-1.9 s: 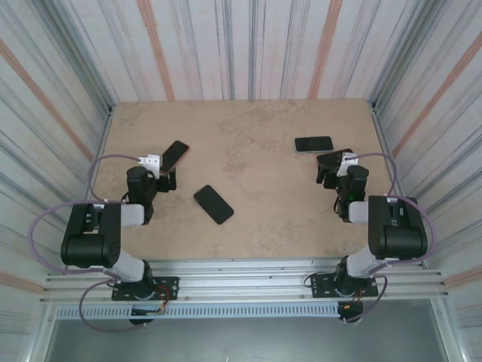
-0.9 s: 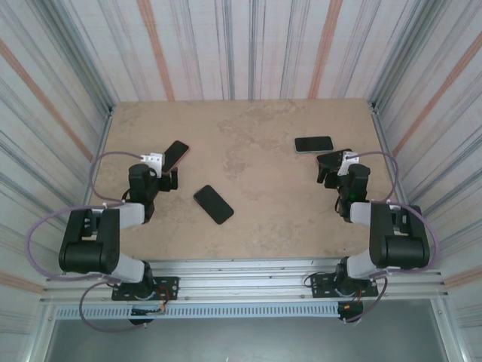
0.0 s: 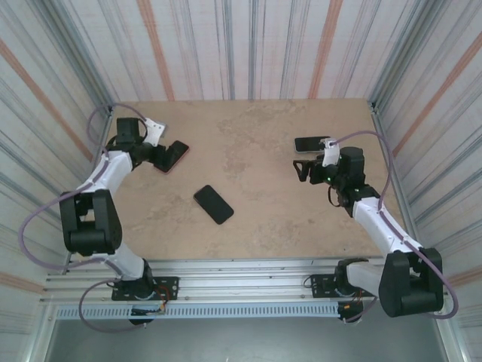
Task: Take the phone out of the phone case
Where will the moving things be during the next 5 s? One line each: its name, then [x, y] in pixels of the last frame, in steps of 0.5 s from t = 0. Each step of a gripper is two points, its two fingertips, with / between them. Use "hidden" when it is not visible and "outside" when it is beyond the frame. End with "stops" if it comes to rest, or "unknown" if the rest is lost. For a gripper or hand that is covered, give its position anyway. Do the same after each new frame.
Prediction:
black phone: [172, 156] [172, 156] [172, 156] [172, 156] [171, 156] [172, 156] [180, 144] [216, 134] [237, 137] [239, 136] [243, 132]
pink phone case: [172, 157] [172, 157] [172, 157] [172, 157] [171, 156] [173, 157] [180, 144] [216, 135] [237, 138] [239, 137] [243, 133]
robot's left gripper: [156, 147]/[177, 154] [160, 149]/[178, 159] [162, 151]/[180, 162] [164, 151]/[180, 161] [166, 152]/[179, 160] [168, 153]/[181, 160] [178, 136]/[194, 139] [212, 136]/[229, 134] [229, 138]/[246, 133] [232, 138]/[249, 133] [231, 135]/[252, 129]
robot's right gripper: [294, 162]/[317, 159] [272, 171]/[293, 165] [270, 175]/[291, 168] [270, 177]/[291, 171] [270, 178]/[291, 172] [268, 174]/[288, 171] [261, 164]/[279, 165] [246, 156]/[262, 157] [241, 153]/[251, 153] [242, 149]/[244, 149] [246, 147]/[247, 147]

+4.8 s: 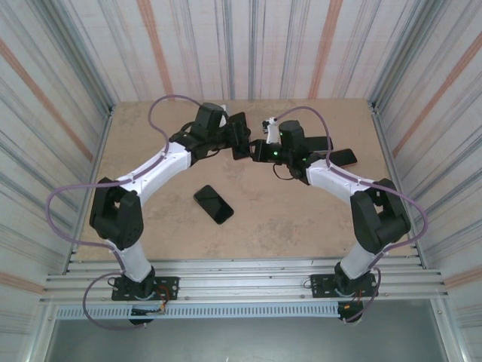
black phone: [240, 136] [247, 128] [253, 121] [254, 116] [255, 111] [254, 111] [255, 111] [260, 109] [262, 107] stops
pink phone case: [240, 137] [247, 129] [253, 122] [254, 117] [255, 112] [254, 112] [255, 112] [260, 109] [262, 107] stops
robot's left gripper: [231, 137]/[248, 132] [227, 131]/[247, 123] [242, 109]/[252, 100] [250, 108]/[254, 102] [251, 97]/[253, 94] [252, 95]/[252, 94] [244, 98]/[245, 96] [247, 96]/[248, 94] [250, 96]/[250, 94] stops
robot's right gripper: [242, 148]/[244, 148] [253, 145]/[254, 145] [254, 134]/[255, 135] [257, 129]/[257, 130] [257, 125]/[257, 126] [257, 124]/[257, 127] [259, 133]/[259, 139] [260, 131]/[260, 134] [263, 128]/[263, 129] [262, 128]/[262, 129] [265, 133]/[265, 133]

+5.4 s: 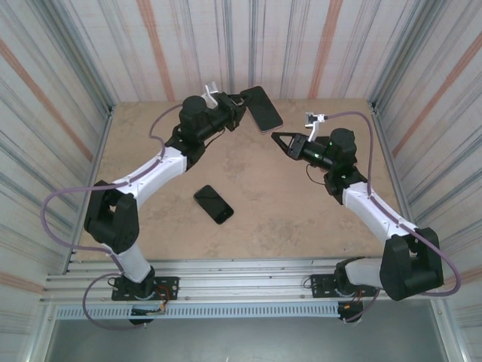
black phone: [261, 109] [251, 105] [254, 108] stops
pink phone case: [261, 110] [251, 106] [254, 108] stops
robot's left gripper: [249, 97]/[249, 95] [245, 87]/[245, 86] [251, 88]/[251, 89] [252, 89]/[252, 89] [252, 89]/[253, 90] [254, 90]/[254, 90] stops
robot's right gripper: [273, 135]/[275, 135] [271, 143]/[275, 137] [266, 145]/[267, 139] [262, 142]/[262, 138] [260, 141]/[260, 138] [259, 141]/[259, 139] [263, 130]/[263, 130] [265, 134]/[267, 129] [259, 147]/[260, 140] [258, 144]/[258, 141] [256, 143]/[256, 141]

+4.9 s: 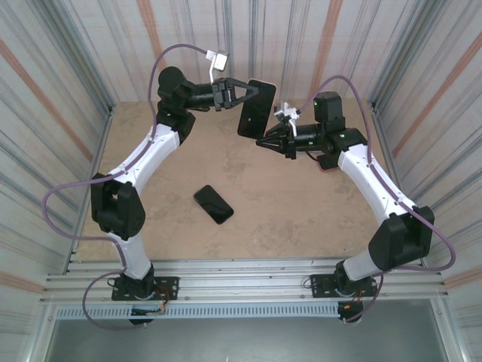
black phone: [257, 109] [257, 106] [258, 104] [258, 103] [254, 104] [253, 110] [255, 111] [259, 105] [263, 100] [261, 98] [261, 97]
pink phone case: [257, 109] [257, 106] [258, 104] [258, 103] [254, 105] [253, 112] [255, 113] [259, 108] [263, 103] [261, 101] [261, 100]
robot's left gripper: [257, 90]/[257, 90] [257, 87]/[257, 87] [257, 84]/[257, 85] [254, 83]/[255, 82] [244, 89]/[244, 87] [241, 98]/[241, 96] [241, 108]/[242, 97] [242, 124]/[246, 107] [253, 135]/[257, 118] [262, 123]/[264, 109] [265, 123]/[266, 110]
robot's right gripper: [256, 143]/[257, 141] [258, 137]/[259, 135] [258, 132]/[259, 128] [260, 123]/[262, 119] [261, 116]/[262, 119] [261, 121]/[261, 122] [263, 119]/[263, 120] [268, 112]/[268, 113] [269, 110]/[269, 111] stops

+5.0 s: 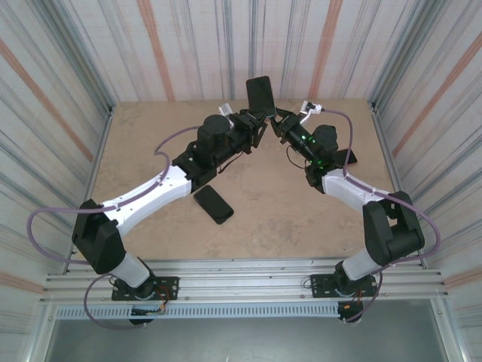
black phone: [261, 97] [259, 97] [258, 97] [260, 97] [261, 95] [261, 93] [246, 101] [223, 113] [197, 134] [186, 143] [179, 149]
pink phone case: [261, 100] [260, 100] [259, 100] [261, 101] [262, 99] [261, 98] [261, 105] [259, 115] [243, 126] [233, 131] [224, 136]
robot's left gripper: [265, 124]/[266, 111] [266, 121]/[267, 109] [264, 119]/[264, 106] [262, 118]/[262, 107] [263, 110]/[263, 102] [264, 105]/[264, 104] [264, 108]/[264, 106] [238, 118]/[239, 117] [202, 144]/[202, 143] [183, 153]/[183, 152] [173, 158]/[173, 157]
robot's right gripper: [267, 108]/[267, 109] [265, 108]/[265, 109] [264, 108]/[264, 108] [265, 109]/[265, 109] [267, 106]/[267, 106] [267, 105]/[267, 105] [265, 116]/[265, 117] [268, 122]/[268, 123] [251, 131]/[251, 132] [237, 138]/[238, 139] [226, 146]/[227, 147]

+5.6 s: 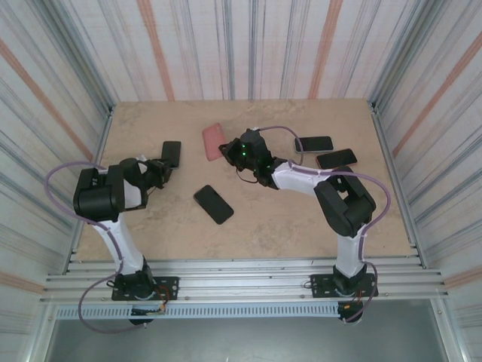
pink phone case: [214, 142] [206, 145] [199, 149] [192, 154] [189, 157] stops
robot's left gripper: [173, 165]/[172, 159] [171, 172]/[172, 159] [169, 177]/[170, 161] [167, 174]/[169, 157] [163, 173]/[167, 155] [161, 174]/[167, 156] [165, 176]/[172, 159] [183, 192]/[199, 175] [197, 208]/[218, 192] [203, 209]/[223, 193] [204, 211]/[223, 197]
robot's right gripper: [220, 148]/[221, 149] [212, 151]/[213, 151] [202, 155]/[203, 156] [194, 159]/[196, 160] [188, 159]/[196, 162] [185, 165]/[197, 167] [192, 157]/[207, 159] [215, 153]/[234, 154] [236, 176]/[257, 171] [255, 187]/[275, 182] [260, 187]/[280, 183]

